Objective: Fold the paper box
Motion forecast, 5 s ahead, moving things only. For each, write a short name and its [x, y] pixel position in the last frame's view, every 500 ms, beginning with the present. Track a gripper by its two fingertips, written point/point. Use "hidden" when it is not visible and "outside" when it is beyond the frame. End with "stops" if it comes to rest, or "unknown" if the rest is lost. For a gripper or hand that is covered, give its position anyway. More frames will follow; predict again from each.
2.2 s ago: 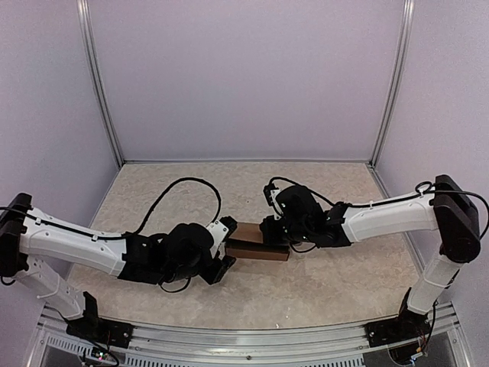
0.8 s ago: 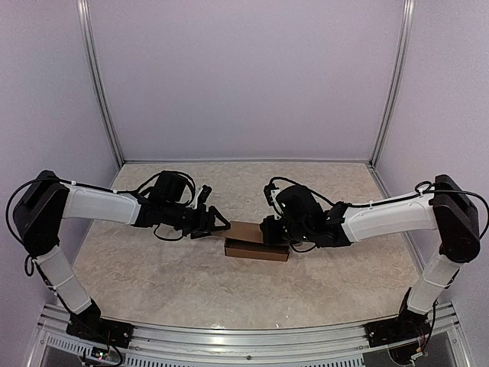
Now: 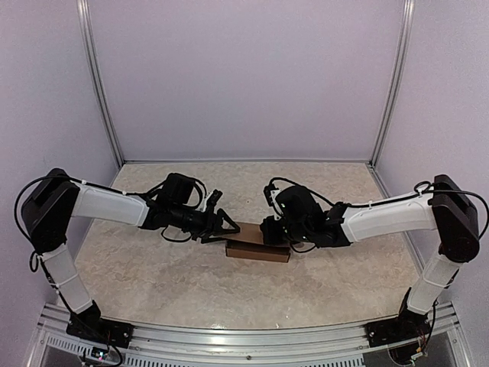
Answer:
brown cardboard box: [258, 242] [263, 247] [264, 247] [266, 251] [270, 257] [270, 258] [270, 258] [269, 258] stops
robot's left gripper: [229, 237]/[239, 230] [233, 240]/[243, 234] [234, 242]/[244, 235] [228, 241]/[239, 235] [239, 248]/[250, 243] [237, 251]/[247, 246] [237, 250]/[246, 246] [235, 252]/[245, 247] [235, 252]/[244, 248] [234, 255]/[243, 250] [233, 256]/[241, 252]
robot's right gripper: [262, 227]/[262, 227] [262, 229]/[262, 229] [263, 232]/[263, 232] [263, 232]/[263, 232] [264, 236]/[265, 235] [267, 234]/[267, 234] [289, 225]/[300, 223] [295, 250]/[306, 252] [287, 253]/[298, 258] [288, 255]/[295, 259] [298, 243]/[308, 246]

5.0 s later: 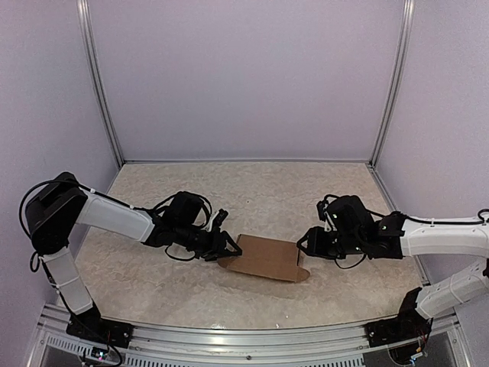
brown cardboard box: [266, 258] [266, 260] [261, 253] [246, 241] [240, 237] stops
robot's left gripper: [233, 256]/[241, 252] [233, 256]/[240, 253] [228, 253]/[233, 251] [213, 246]/[218, 243] [194, 239]/[206, 236] [199, 217]/[212, 218] [217, 220]/[228, 222] [220, 228]/[230, 230] [219, 229]/[229, 231] [218, 229]/[229, 231] [202, 211]/[221, 215]
robot's right gripper: [298, 244]/[309, 246] [295, 258]/[305, 260] [287, 252]/[292, 253] [269, 233]/[273, 233] [267, 228]/[274, 227] [276, 217]/[284, 215] [282, 248]/[288, 239] [275, 257]/[280, 246] [276, 255]/[281, 244] [277, 255]/[282, 242] [276, 239]/[289, 220]

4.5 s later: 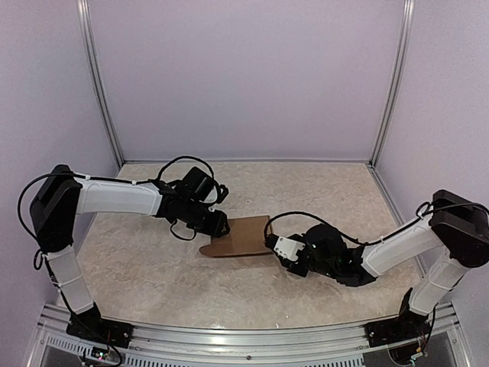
robot's left gripper: [218, 229]/[229, 232] [200, 209]/[220, 213] [142, 181]/[171, 179] [154, 204]/[182, 199] [177, 218]/[202, 212] [188, 227]/[211, 220] [197, 233]/[217, 224] [200, 234]/[220, 224] [206, 237]/[223, 225] [209, 241]/[225, 226] [220, 245]/[227, 227]
robot's right gripper: [277, 255]/[283, 241] [277, 236]/[290, 217] [278, 211]/[305, 198] [268, 216]/[291, 208] [267, 228]/[281, 227] [268, 227]/[276, 228] [269, 226]/[273, 226] [271, 225]/[273, 225] [273, 225]/[273, 225] stops

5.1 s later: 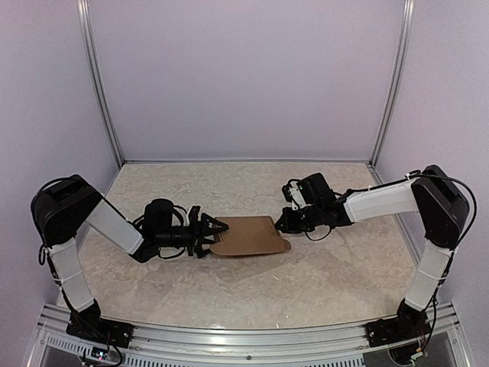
brown cardboard box: [248, 236] [248, 235] [249, 235] [240, 225] [230, 216] [226, 228] [223, 241] [220, 251] stops
robot's left gripper: [221, 244]/[227, 227] [224, 237]/[227, 226] [223, 238]/[226, 226] [216, 232]/[217, 220] [201, 221]/[197, 207] [192, 233]/[187, 218] [192, 245]/[186, 231] [191, 248]/[184, 235] [191, 250]/[185, 239] [193, 255]/[187, 241] [182, 242]/[178, 225]
robot's right gripper: [277, 226]/[277, 226] [278, 226]/[278, 226] [277, 218]/[284, 218] [279, 203]/[294, 196] [281, 240]/[289, 199] [276, 253]/[282, 209] [268, 264]/[266, 234] [264, 262]/[262, 240] [263, 261]/[261, 248] [262, 262]/[260, 248] [263, 267]/[262, 251]

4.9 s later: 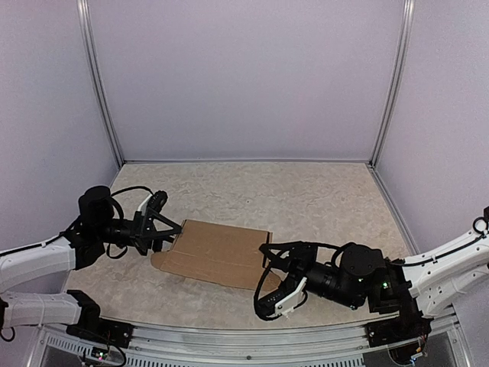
brown cardboard box: [219, 255] [231, 250] [233, 245] [231, 258] [231, 262] [231, 260] [231, 258] [232, 256] stops
robot's left gripper: [184, 246]/[179, 228] [166, 228]/[174, 218] [162, 214]/[176, 213] [166, 222]/[189, 229] [177, 236]/[195, 244] [184, 237]/[191, 240] [192, 238]/[192, 238] [197, 234]/[197, 234] [199, 240]/[199, 240] [200, 241]/[201, 241] [201, 244]/[202, 244]
robot's right gripper: [262, 264]/[262, 249] [267, 267]/[268, 246] [268, 264]/[270, 246] [266, 277]/[265, 262] [266, 279]/[264, 265] [265, 278]/[264, 264] [264, 276]/[264, 262] [262, 271]/[264, 257] stops

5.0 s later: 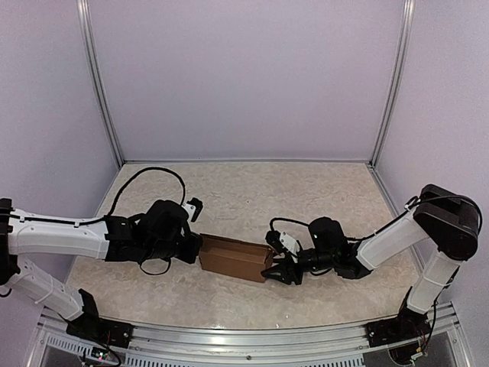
brown cardboard box: [235, 258] [239, 257] [243, 257] [245, 256] [248, 254] [248, 254] stops
robot's left gripper: [201, 244]/[202, 244] [204, 245]/[204, 245] [208, 245]/[209, 245] stops
robot's right gripper: [263, 272]/[267, 260] [262, 270]/[268, 253] [263, 258]/[275, 231] [276, 252]/[290, 228] [288, 246]/[297, 233] [286, 245]/[293, 235] [288, 248]/[293, 239] [286, 247]/[289, 242] [284, 242]/[284, 241] [277, 238]/[277, 238] [280, 240]/[280, 240]

